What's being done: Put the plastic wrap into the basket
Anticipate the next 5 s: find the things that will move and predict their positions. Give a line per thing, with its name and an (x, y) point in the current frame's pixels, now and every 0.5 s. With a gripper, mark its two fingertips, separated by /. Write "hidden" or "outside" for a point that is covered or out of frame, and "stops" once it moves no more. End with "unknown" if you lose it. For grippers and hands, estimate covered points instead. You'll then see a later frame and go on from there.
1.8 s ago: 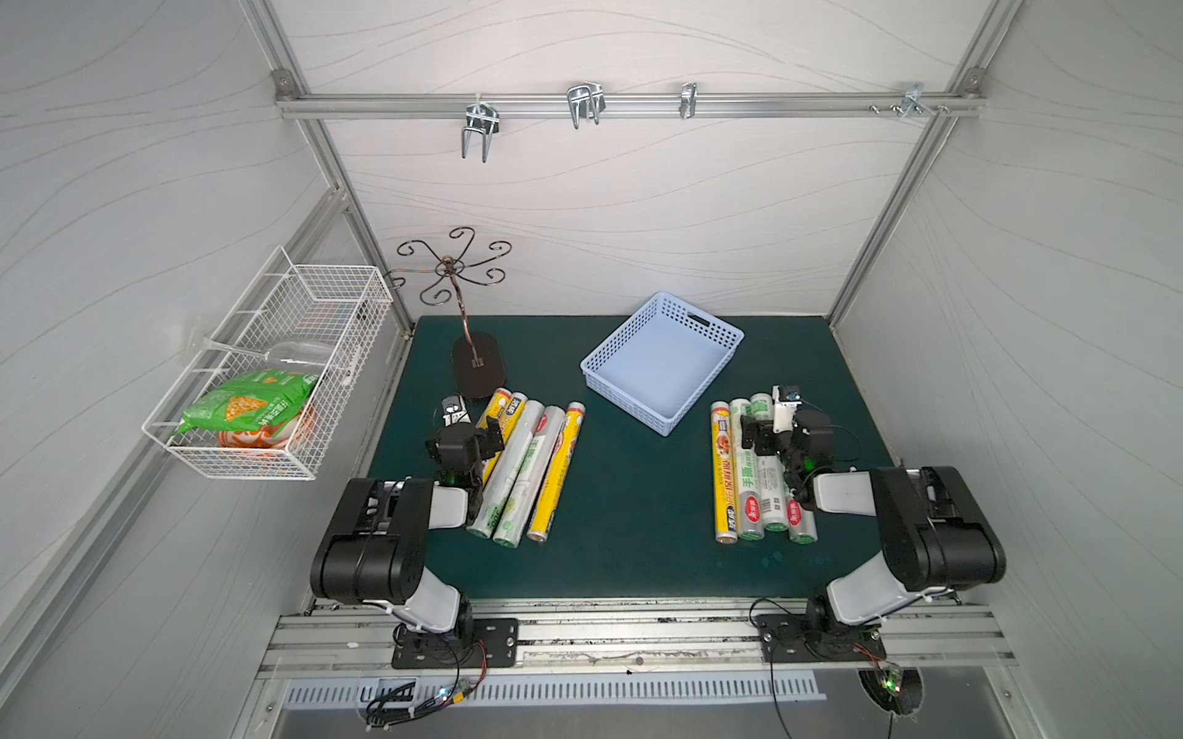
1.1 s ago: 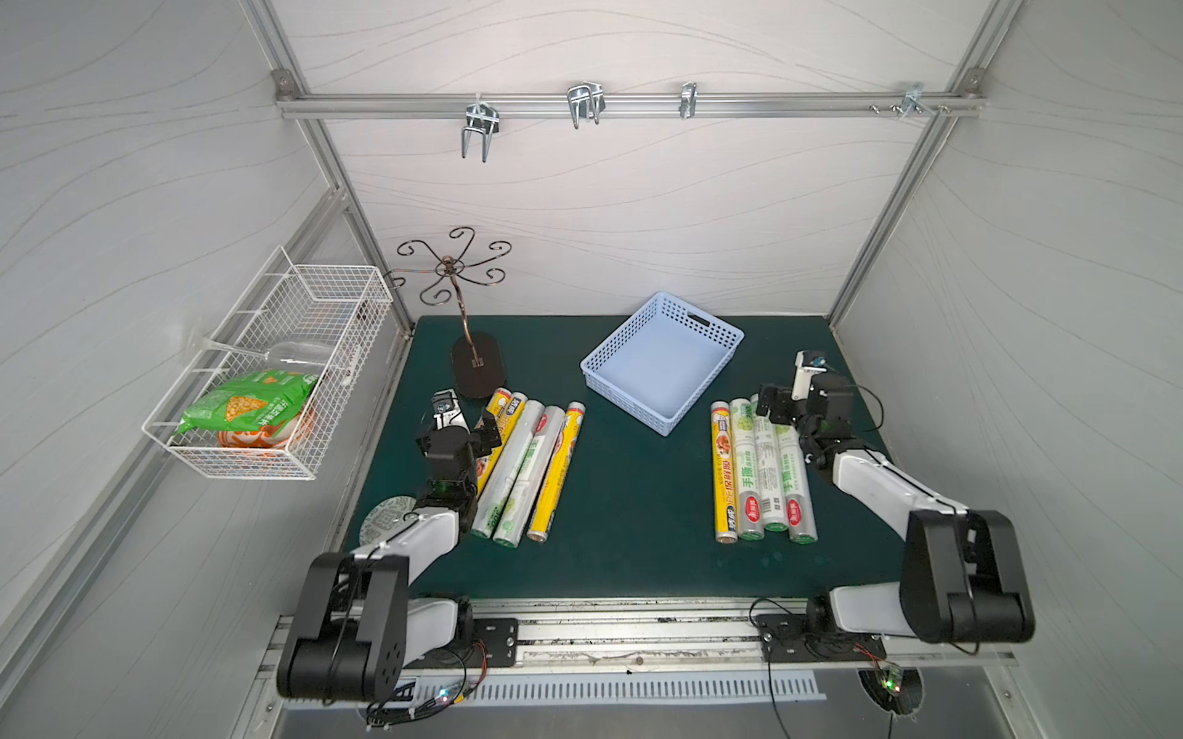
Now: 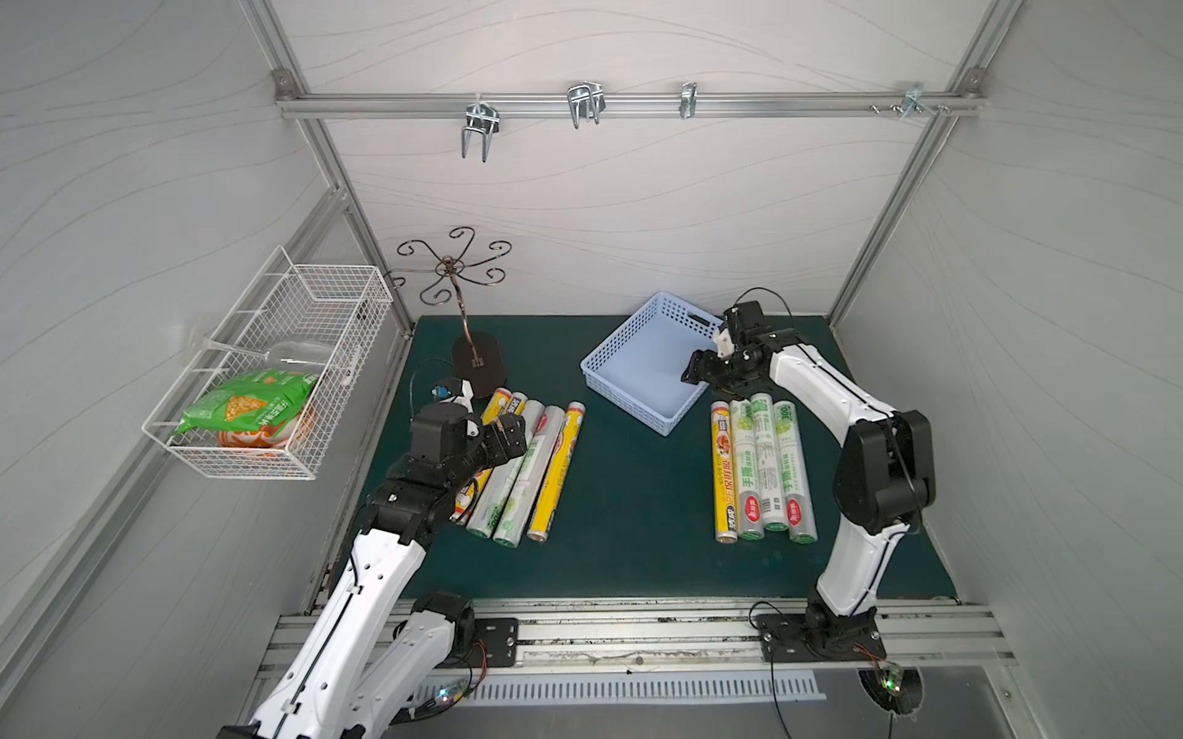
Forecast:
light blue plastic basket: (662, 362) (662, 362) (662, 362) (654, 367) (653, 375) (655, 389) (654, 416) (645, 449) stops
robot's left gripper: (477, 434)/(522, 419) (485, 438)/(528, 422) (488, 440)/(530, 423) (492, 442)/(534, 425) (495, 444)/(537, 427) (497, 445)/(538, 427) (500, 446)/(541, 428) (503, 453)/(543, 435) stops
robot's right gripper: (683, 378)/(713, 390) (683, 384)/(708, 392) (692, 382)/(707, 386) (698, 384)/(706, 386) (701, 386)/(706, 387) (705, 402)/(707, 402) (706, 428)/(708, 428) (699, 462)/(702, 462) (696, 471)/(713, 473) (720, 441)/(745, 444) (721, 461)/(744, 464)

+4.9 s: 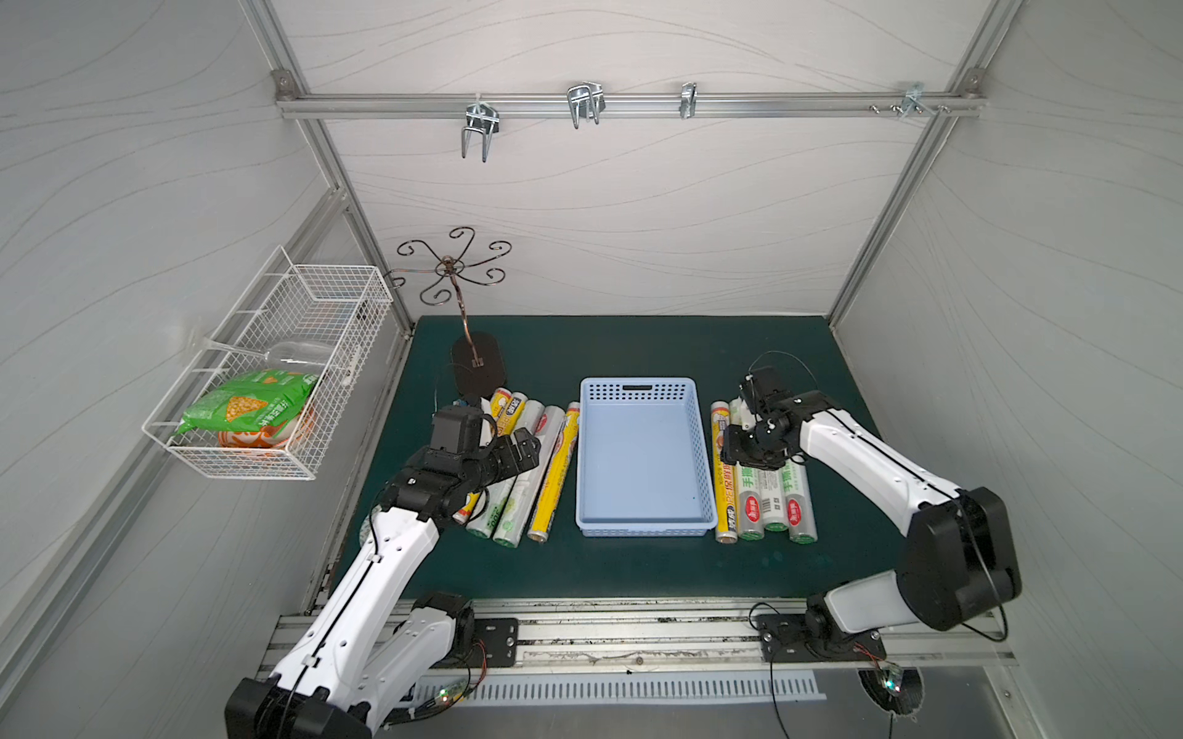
yellow plastic wrap roll: (723, 471) (723, 471) (722, 471) (722, 471) (726, 459) (727, 437) (712, 409) (689, 422) (681, 438) (675, 448) (675, 455)
robot's right gripper: (722, 458)/(746, 461) (715, 466)/(738, 469) (711, 466)/(734, 470) (712, 472)/(733, 475) (713, 470)/(731, 473) (720, 436)/(738, 439) (698, 411)/(716, 414) (676, 425)/(694, 427) (670, 442)/(688, 444) (665, 447)/(683, 449) (665, 460)/(683, 461)

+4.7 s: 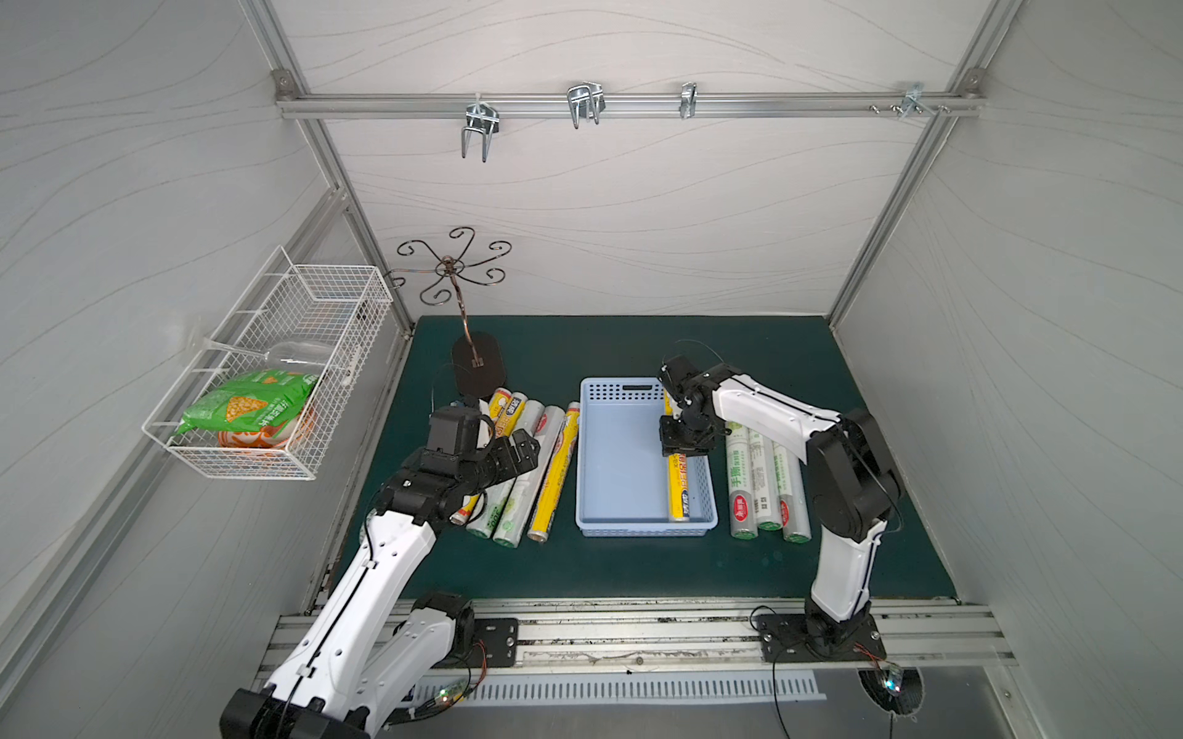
robot's left gripper: (498, 462)/(539, 445) (498, 462)/(539, 445) (500, 462)/(540, 444) (500, 461)/(540, 443) (511, 460)/(547, 444) (530, 468)/(562, 462) (537, 470)/(566, 469) (544, 475)/(569, 476) (552, 477)/(574, 479) stops
robot's right gripper: (664, 454)/(682, 455) (666, 460)/(685, 461) (666, 463)/(688, 464) (667, 434)/(696, 435) (685, 435)/(711, 437) (701, 465)/(726, 467) (708, 485)/(733, 487) stops

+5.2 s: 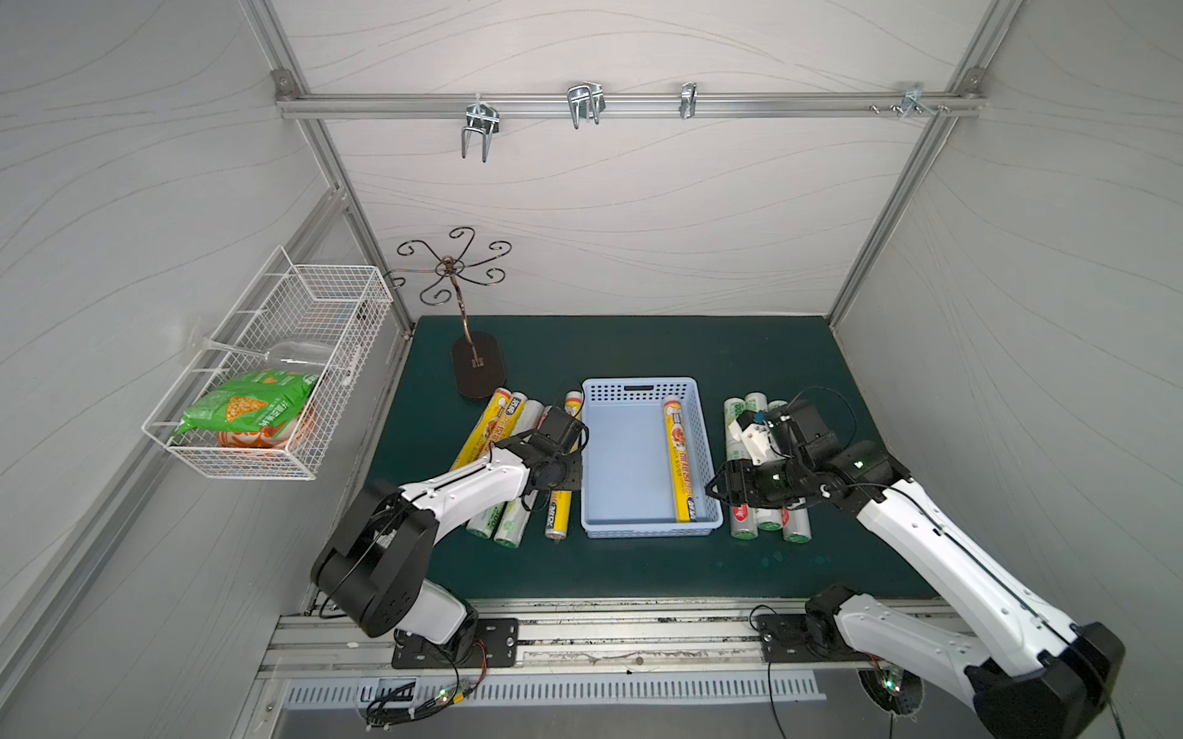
yellow plastic wrap roll: (564, 466) (560, 449) (585, 437) (608, 436) (618, 446) (616, 453) (613, 459) (606, 460) stops
robot's left gripper: (558, 475)/(576, 475) (545, 454)/(565, 453) (563, 438)/(583, 436) (607, 447)/(626, 446) (613, 456)/(631, 455) (611, 464)/(629, 463) (609, 469)/(626, 469) (599, 467)/(626, 466) (589, 441)/(621, 439) (533, 433)/(584, 432) (498, 440)/(550, 436)
robot's right gripper: (707, 491)/(730, 493) (706, 491)/(730, 493) (707, 490)/(732, 492) (709, 487)/(741, 490) (709, 490)/(751, 495) (712, 490)/(755, 496) (715, 488)/(757, 496) (716, 488)/(758, 496) (717, 485)/(760, 494) (729, 477)/(775, 485) (729, 462)/(773, 469)

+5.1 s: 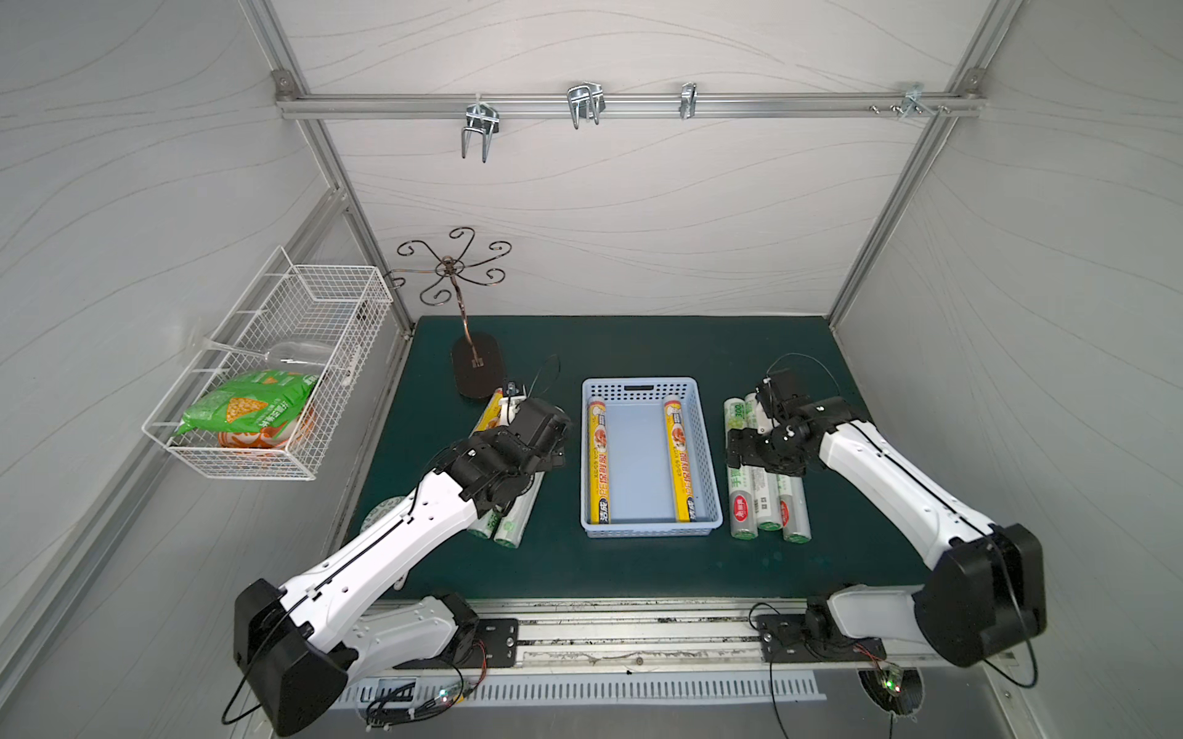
green and white plastic wrap roll: (739, 467) (739, 467) (739, 467) (738, 467) (733, 467) (731, 467) (737, 445) (721, 424) (691, 426) (665, 440) (655, 450)
robot's right gripper: (728, 459)/(772, 466) (726, 454)/(763, 460) (722, 456)/(756, 462) (719, 459)/(750, 465) (717, 465)/(744, 471) (717, 466)/(739, 471) (724, 442)/(746, 447) (708, 421)/(731, 425) (669, 427)/(690, 432) (647, 441)/(668, 445) (640, 446)/(662, 450)

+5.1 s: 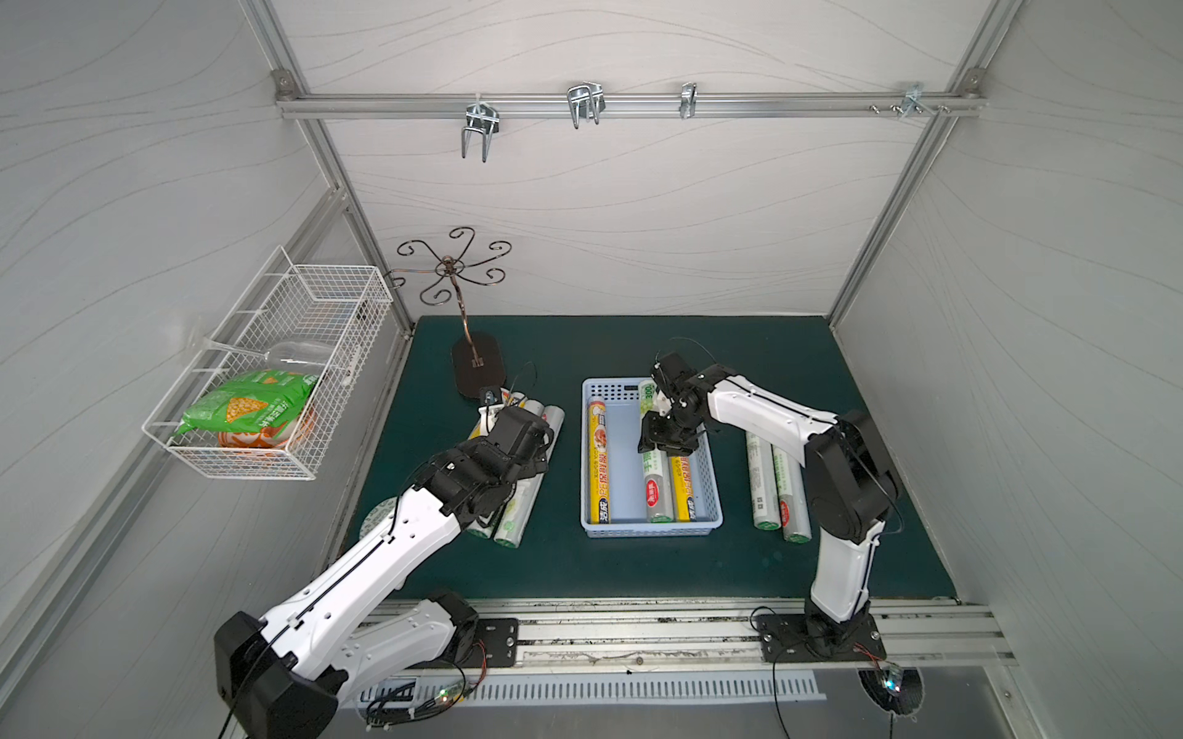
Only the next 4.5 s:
green and white plastic wrap roll: (654, 453) (645, 456) (630, 458) stops
robot's left gripper: (479, 450)/(530, 441) (480, 450)/(531, 442) (480, 450)/(531, 442) (480, 451)/(531, 443) (487, 456)/(537, 450) (493, 463)/(541, 459) (501, 470)/(546, 467) (510, 477)/(550, 474) (522, 480)/(558, 477) (529, 487)/(560, 485)
robot's right gripper: (639, 450)/(661, 454) (631, 458)/(652, 462) (621, 456)/(647, 461) (625, 442)/(651, 446) (645, 439)/(671, 442) (687, 444)/(713, 448) (710, 460)/(737, 463) (716, 468)/(743, 471) stops

